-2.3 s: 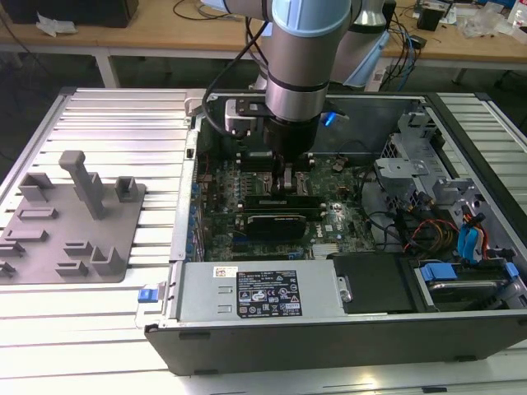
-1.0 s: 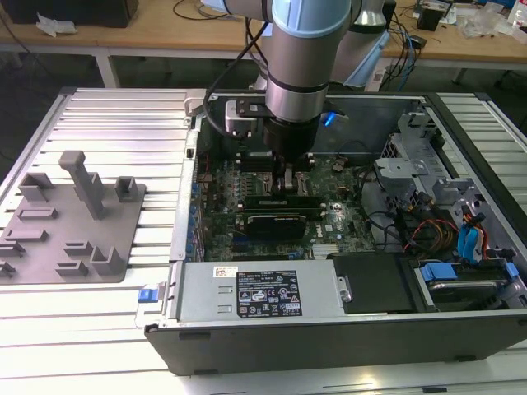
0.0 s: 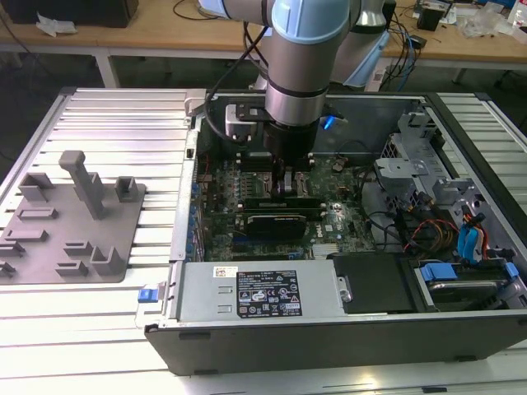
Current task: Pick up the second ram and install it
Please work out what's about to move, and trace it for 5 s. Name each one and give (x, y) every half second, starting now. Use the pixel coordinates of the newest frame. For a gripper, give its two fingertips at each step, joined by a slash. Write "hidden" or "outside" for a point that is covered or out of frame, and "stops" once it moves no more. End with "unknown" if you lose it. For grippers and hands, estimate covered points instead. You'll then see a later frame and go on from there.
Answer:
gripper: (274, 211)/(274, 211) (274, 211)/(274, 211) (274, 209)/(274, 213) (274, 205)/(274, 209) (279, 204)/(279, 207) (281, 204)/(282, 207) (282, 205)/(282, 205) (282, 204)/(282, 204) (282, 204)/(282, 204) (283, 204)/(283, 204) (289, 204)/(289, 204)

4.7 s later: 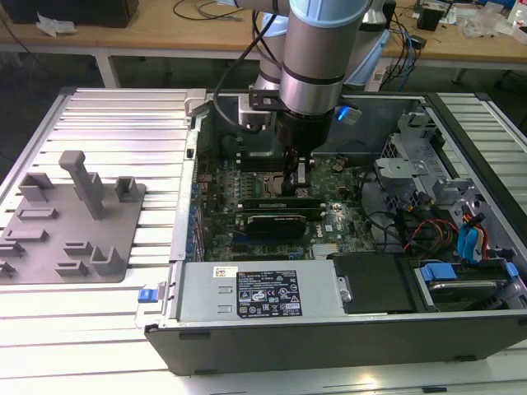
gripper: (284, 204)/(284, 204) (293, 204)/(293, 204) (298, 204)/(298, 204) (302, 204)/(302, 204) (309, 204)/(309, 204) (314, 204)/(314, 204) (315, 204)/(315, 204) stops

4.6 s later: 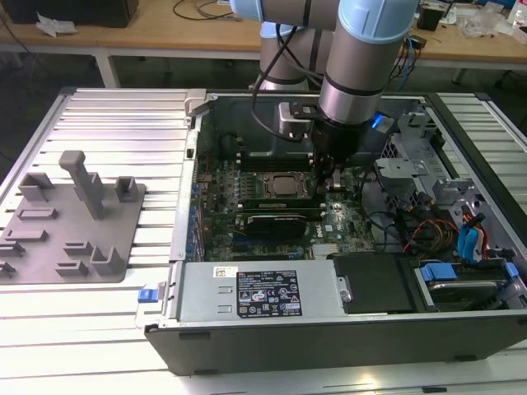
gripper: (314, 208)/(314, 208) (314, 209)/(314, 209) (314, 209)/(314, 209) (315, 206)/(315, 206) (315, 203)/(315, 203) (313, 203)/(313, 203) (299, 203)/(299, 203) (286, 203)/(286, 203) (273, 203)/(273, 203) (264, 205)/(264, 205) (263, 207)/(263, 207)

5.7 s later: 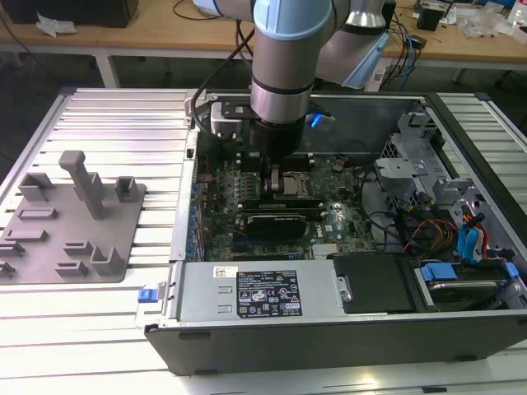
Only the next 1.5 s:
gripper: (263, 209)/(263, 209) (263, 209)/(263, 209) (264, 202)/(264, 202) (274, 202)/(274, 202)

